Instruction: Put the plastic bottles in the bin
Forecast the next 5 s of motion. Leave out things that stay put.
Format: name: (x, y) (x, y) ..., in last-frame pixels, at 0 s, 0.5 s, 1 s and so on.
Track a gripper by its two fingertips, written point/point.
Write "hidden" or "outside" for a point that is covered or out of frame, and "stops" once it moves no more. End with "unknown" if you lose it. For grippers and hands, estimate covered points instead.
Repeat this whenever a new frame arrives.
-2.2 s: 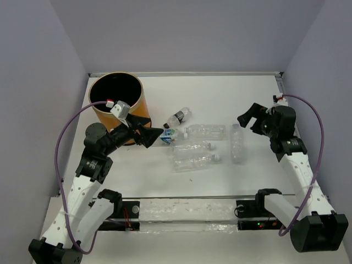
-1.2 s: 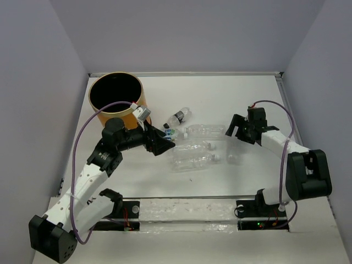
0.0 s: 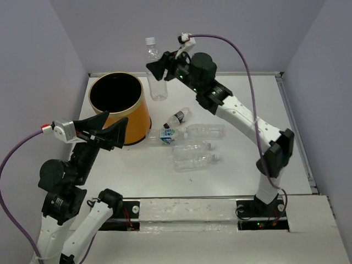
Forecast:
clear plastic bottle: (156, 70) (128, 80) (117, 102) (120, 110) stops
small bottle with black label: (178, 118) (178, 118) (178, 118) (178, 118) (178, 118) (179, 118) (181, 102) (143, 80) (115, 87) (116, 109) hidden
clear bottle with blue-topped cap: (205, 132) (205, 132) (205, 132) (205, 132) (205, 132) (205, 132) (205, 132) (205, 132) (205, 132) (205, 131) (207, 115)
robot's left gripper: (109, 110)/(128, 115) (115, 129)/(131, 126) (136, 137)/(152, 132) (171, 120)/(187, 123) (180, 112)/(195, 119) (175, 114)/(189, 121) (179, 108)/(189, 113) (132, 56)/(146, 55) (102, 81)/(120, 72) (104, 77)/(123, 72) (123, 108)/(141, 107)
robot's right gripper: (148, 63)/(158, 59) (111, 67)/(121, 61) (129, 85)/(141, 76) (213, 119)/(220, 119) (219, 129)/(227, 129) (214, 133)/(224, 132) (206, 136)/(216, 133) (201, 122)/(213, 115) (198, 133)/(209, 122) (195, 135)/(204, 123) (200, 128)/(207, 118)

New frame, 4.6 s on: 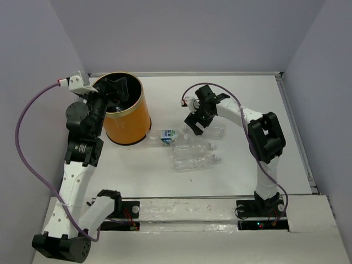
clear bottle with blue-topped cap: (205, 131) (207, 111) (175, 69) (122, 62) (112, 95) (108, 109) stops
robot's left gripper: (106, 82)/(125, 77) (124, 108)/(142, 108) (129, 117)/(147, 120) (137, 141)/(151, 138) (143, 145)/(158, 141) (160, 134)/(177, 138) (167, 130)/(183, 139) (188, 147)/(200, 160) (197, 152)/(207, 166) (196, 157)/(204, 167) (190, 151)/(199, 162)
robot's right gripper: (195, 135)/(204, 123) (201, 126)/(208, 116) (165, 70)/(176, 56) (116, 64)/(121, 53) (110, 87)/(118, 74) (184, 106)/(195, 96) (209, 128)/(223, 121) (218, 142)/(231, 140) (223, 143)/(237, 142) (223, 143)/(238, 142) (216, 136)/(229, 133)

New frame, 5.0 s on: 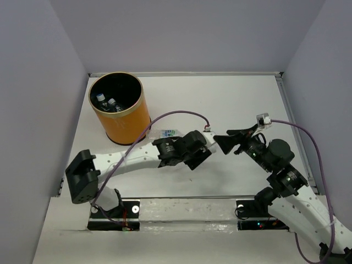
clear bottle with blue-topped cap: (195, 156) (152, 100) (123, 79) (123, 95) (131, 103) stops
clear plastic bottle: hidden hidden (192, 150) (193, 151) (193, 153) (186, 146) (161, 111) (121, 94) (110, 102) (114, 112) (114, 112)
robot's left gripper: (189, 149)/(198, 161) (152, 86)/(167, 90) (99, 69)/(114, 63) (98, 83)/(118, 74) (102, 100)/(122, 95) (105, 106)/(126, 103) (93, 110)/(113, 103) (90, 115)/(109, 106) (88, 116)/(107, 108) (134, 104)/(154, 108) (173, 123)/(188, 135)
robot's right gripper: (215, 135)/(228, 131) (211, 140)/(225, 138) (201, 150)/(214, 145) (184, 150)/(195, 136) (181, 156)/(188, 141) (182, 171)/(186, 161) (150, 116)/(157, 104) (97, 81)/(105, 69) (97, 83)/(109, 69) (167, 84)/(180, 74) (210, 124)/(224, 120)

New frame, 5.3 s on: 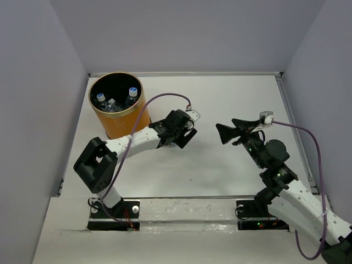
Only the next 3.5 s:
bottle with blue-green label: (167, 139) (167, 140) (168, 134) (161, 93) (110, 71) (116, 83) (119, 86) (119, 84)
robot's left gripper: (169, 127)/(183, 139) (166, 128)/(178, 139) (172, 132)/(181, 140) (153, 70)/(169, 74) (99, 67)/(114, 60) (91, 73)/(112, 64) (114, 85)/(136, 85) (128, 96)/(148, 104)
robot's right gripper: (217, 123)/(232, 118) (216, 125)/(231, 121) (215, 126)/(230, 122) (213, 127)/(228, 123) (209, 129)/(224, 125) (209, 129)/(223, 124) (211, 124)/(223, 118) (220, 112)/(234, 100)

